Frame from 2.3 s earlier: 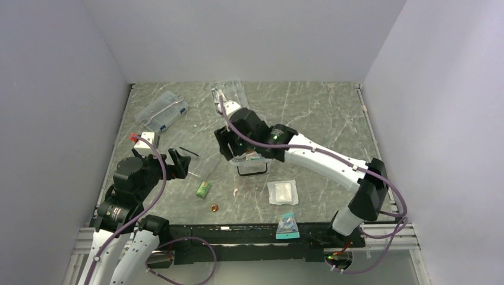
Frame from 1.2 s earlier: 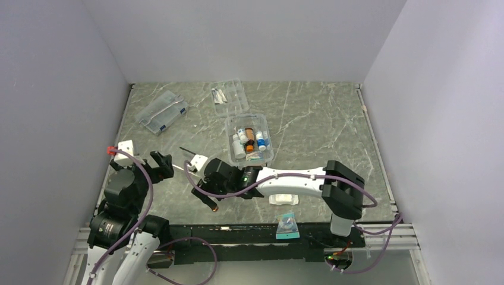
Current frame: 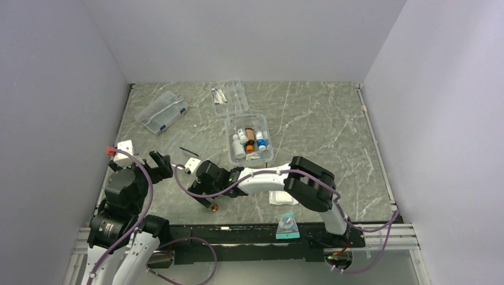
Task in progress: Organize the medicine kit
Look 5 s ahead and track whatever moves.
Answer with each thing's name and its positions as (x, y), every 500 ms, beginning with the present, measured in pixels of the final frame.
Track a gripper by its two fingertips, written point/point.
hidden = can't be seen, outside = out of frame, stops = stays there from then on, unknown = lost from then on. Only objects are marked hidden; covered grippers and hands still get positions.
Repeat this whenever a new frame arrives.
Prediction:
robot's right gripper: (200, 200)/(212, 181) (197, 199)/(208, 181) (199, 196)/(206, 184) (204, 197)/(211, 186) (202, 183)/(210, 171) (223, 155)/(235, 148) (241, 135)/(253, 132) (242, 142)/(254, 140) (238, 142)/(255, 139) (244, 128)/(263, 126) (269, 150)/(288, 148)

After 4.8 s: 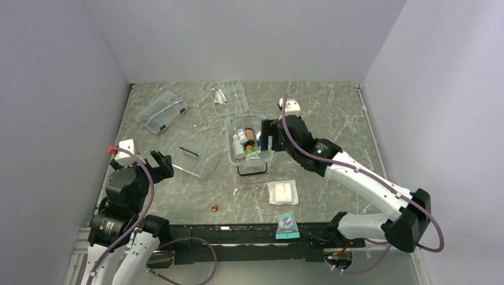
white gauze packet: (283, 192) (283, 192) (283, 192) (283, 192) (283, 192) (285, 178) (279, 149) (259, 142) (250, 147) (250, 155) (251, 159)
robot's right gripper: (261, 137)/(281, 135) (275, 169)/(293, 168) (278, 183)/(290, 183) (280, 188)/(288, 188) (281, 189)/(281, 189) (288, 175)/(288, 175) (286, 142)/(286, 142) (260, 134)/(260, 134) (250, 143)/(250, 143) (248, 155)/(248, 155) (245, 162)/(245, 162)

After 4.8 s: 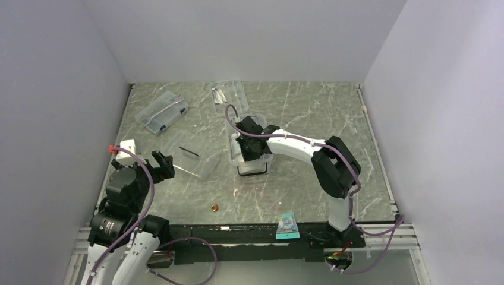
clear bag with teal header: (287, 226) (287, 226) (287, 226) (287, 226) (287, 226) (287, 226) (287, 226) (287, 226) (285, 229) (285, 227) (276, 205)
robot's right gripper: (246, 161)/(246, 161) (245, 162)/(245, 162) (244, 156)/(255, 152) (251, 142)/(266, 138) (273, 165)/(292, 162) (284, 197)/(301, 195) (289, 214)/(302, 213) (287, 221)/(298, 220) (285, 224)/(292, 223) (287, 222)/(287, 222) (276, 201)/(276, 201)

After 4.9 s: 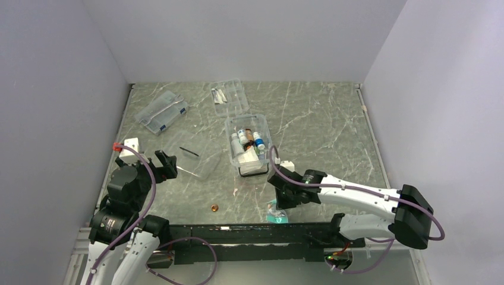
clear bag with teal header: (277, 212) (269, 176) (261, 152) (254, 150) (251, 154) (250, 157) stops
robot's right gripper: (279, 206)/(279, 206) (270, 166)/(270, 166) (266, 144)/(266, 144) (254, 141)/(254, 141) (252, 149)/(252, 149) (247, 154)/(252, 152) (245, 143)/(257, 139) (232, 148)/(249, 137) (218, 183)/(232, 169) (211, 209)/(223, 196) (209, 211)/(218, 202)

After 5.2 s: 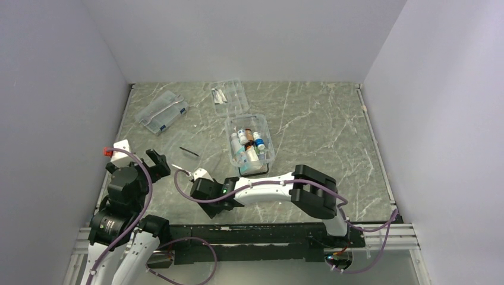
robot's left gripper: (138, 163)/(163, 155) (137, 164)/(162, 156) (137, 165)/(162, 156) (137, 165)/(162, 156) (138, 165)/(162, 156) (145, 163)/(170, 156) (160, 160)/(184, 156) (190, 143)/(210, 142) (214, 133)/(234, 134) (219, 136)/(235, 138) (228, 141)/(232, 141)
robot's right gripper: (210, 211)/(218, 203) (211, 209)/(215, 205) (212, 208)/(216, 204) (213, 188)/(218, 184) (236, 156)/(241, 153) (254, 147)/(259, 145) (284, 153)/(289, 152) (287, 156)/(293, 155) (290, 160)/(295, 159) (292, 162)/(297, 161) (293, 163)/(298, 162)

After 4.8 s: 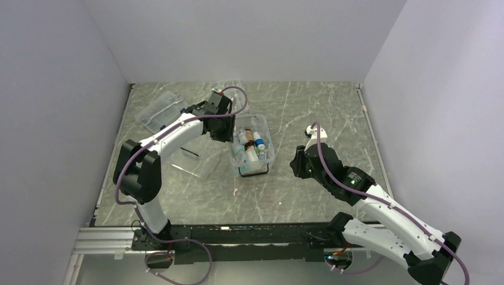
small green box: (257, 152) (257, 158) (276, 150) (282, 151) stops
white gauze packet: (250, 160) (247, 165) (265, 154) (270, 154) stops
clear bag with teal header: (247, 158) (244, 161) (263, 151) (268, 150) stops
clear medicine box with bottles: (250, 142) (252, 150) (272, 140) (279, 141) stops
robot's left gripper: (225, 140)/(232, 141) (235, 139)/(237, 139) (258, 128)/(259, 128) (266, 124)/(275, 127) (248, 96)/(264, 100) (227, 94)/(242, 93) (227, 92)/(240, 90) (225, 94)/(237, 91) (226, 97)/(236, 94) stops
robot's right gripper: (293, 163)/(298, 162) (295, 164)/(300, 163) (300, 162)/(305, 161) (302, 162)/(307, 161) (302, 161)/(307, 161) (302, 160)/(307, 159) (299, 160)/(305, 159) (296, 159)/(301, 158) stops

